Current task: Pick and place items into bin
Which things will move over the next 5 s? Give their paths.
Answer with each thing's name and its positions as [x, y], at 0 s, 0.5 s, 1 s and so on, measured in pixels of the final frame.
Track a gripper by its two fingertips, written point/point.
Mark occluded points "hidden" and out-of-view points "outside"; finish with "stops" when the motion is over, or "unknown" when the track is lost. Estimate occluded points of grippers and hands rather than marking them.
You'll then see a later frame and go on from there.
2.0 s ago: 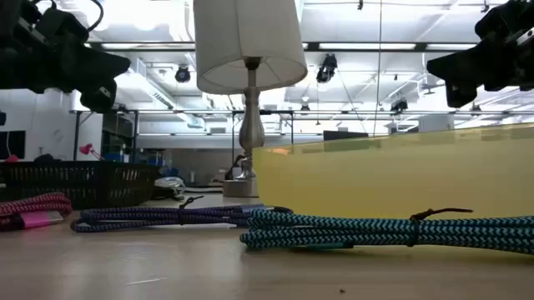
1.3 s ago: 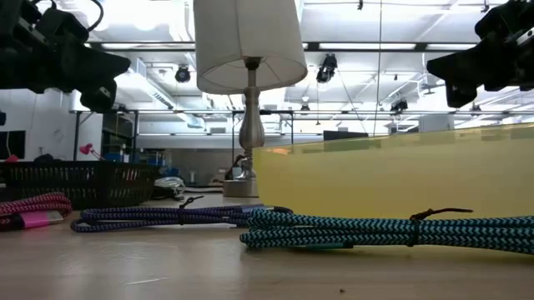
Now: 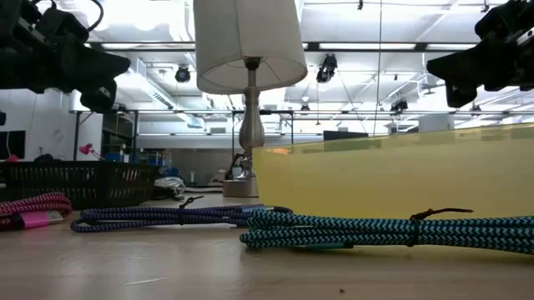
robot's left gripper: [125, 71]/[125, 71] [125, 71]/[125, 71] [125, 71]/[125, 71] [125, 71]/[125, 71] [128, 25]/[128, 25] [140, 40]/[135, 24] [138, 3]/outside [140, 5]/outside [139, 5]/outside [139, 8]/outside [139, 10]/outside
robot's right gripper: [426, 68]/[425, 68] [426, 68]/[425, 68] [425, 67]/[425, 67] [425, 67]/[425, 67] [415, 70]/[415, 70] [420, 30]/[416, 45] [396, 16]/[392, 37] [359, 51]/[362, 62] [341, 91]/[349, 98] [330, 129]/[337, 133] [321, 154]/[332, 155]

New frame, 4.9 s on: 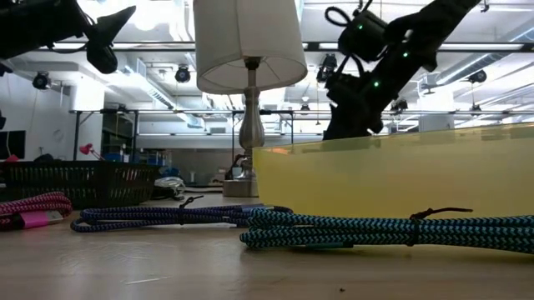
yellow plastic bin: [405, 185] [405, 181] [405, 177] [405, 167] [404, 179] [409, 160] [403, 182] stops
robot's right gripper: [322, 149]/[332, 151] [312, 172]/[323, 171] [302, 183]/[313, 182] [310, 187]/[319, 185] [314, 190]/[322, 190] [317, 190]/[324, 190] [318, 182]/[323, 181] [324, 162]/[329, 163] [334, 124]/[339, 127] [358, 112]/[363, 115] [381, 137]/[385, 138]

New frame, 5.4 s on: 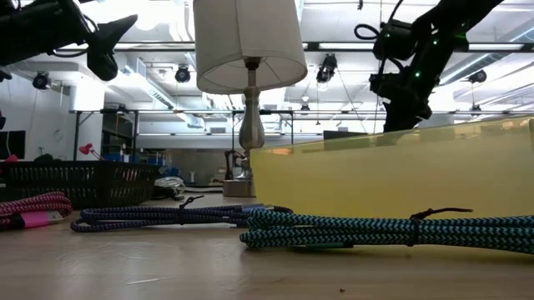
robot's left gripper: [140, 17]/outside [140, 18]/outside [140, 18]/outside [140, 18]/outside [140, 18]/outside [144, 20]/outside [150, 30]/[138, 4] [148, 49]/[139, 19] [162, 58]/[156, 26] [107, 44]/[100, 6] outside
robot's right gripper: [384, 141]/[388, 142] [388, 152]/[392, 153] [386, 159]/[391, 160] [385, 159]/[392, 160] [365, 139]/[370, 147] [342, 105]/[345, 118] [341, 104]/[345, 116] [340, 103]/[345, 117] [340, 108]/[345, 119] stops

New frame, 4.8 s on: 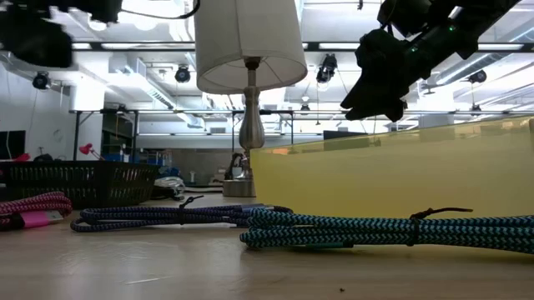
robot's left gripper: outside outside outside outside outside outside outside outside outside [233, 9]/outside outside
robot's right gripper: [341, 109]/[345, 119] [343, 112]/[346, 120] [343, 113]/[346, 121] [349, 122]/[352, 130] [349, 122]/[352, 130] [349, 122]/[352, 130] [349, 122]/[352, 130] [349, 122]/[352, 130] [333, 89]/[334, 103] outside/[329, 1] outside

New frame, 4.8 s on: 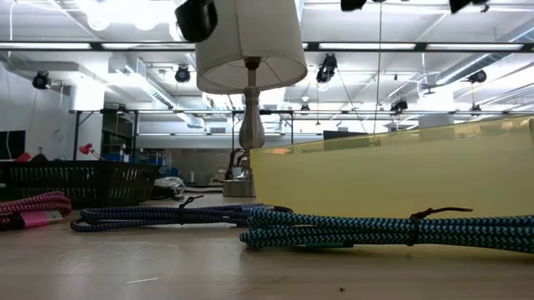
teal box: hidden hidden hidden hidden hidden hidden hidden [356, 82] [375, 98] [399, 119] hidden
robot's right gripper: outside outside outside outside outside outside outside [341, 79]/[331, 80] [380, 130]/[378, 129] [394, 141]/[396, 141] [394, 148]/[396, 147]

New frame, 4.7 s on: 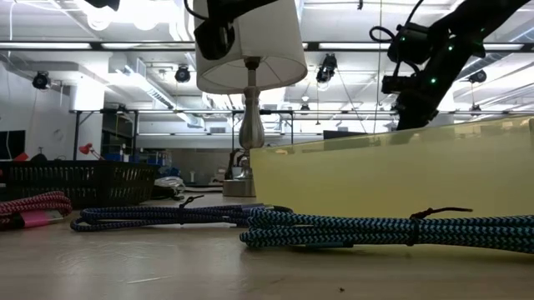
pink braided cable: [25, 212] [25, 212] [25, 212] [25, 212] [25, 212] [29, 202] [39, 178] [83, 135] [241, 34] [287, 9] [288, 15]
robot's left gripper: outside outside [156, 91]/[180, 45] [12, 159]/[61, 140] outside/[43, 203] outside/[20, 228] outside [107, 119]/[108, 117] [253, 2]/[254, 0] outside outside
robot's right gripper: [394, 145]/[396, 145] [393, 147]/[396, 146] [387, 141]/[393, 146] [379, 136]/[386, 142] [378, 135]/[384, 141] [378, 135]/[384, 140] [378, 135]/[384, 141] [376, 131]/[381, 139] [361, 61]/[353, 78] [347, 1]/[332, 25] [316, 4]/[301, 41]

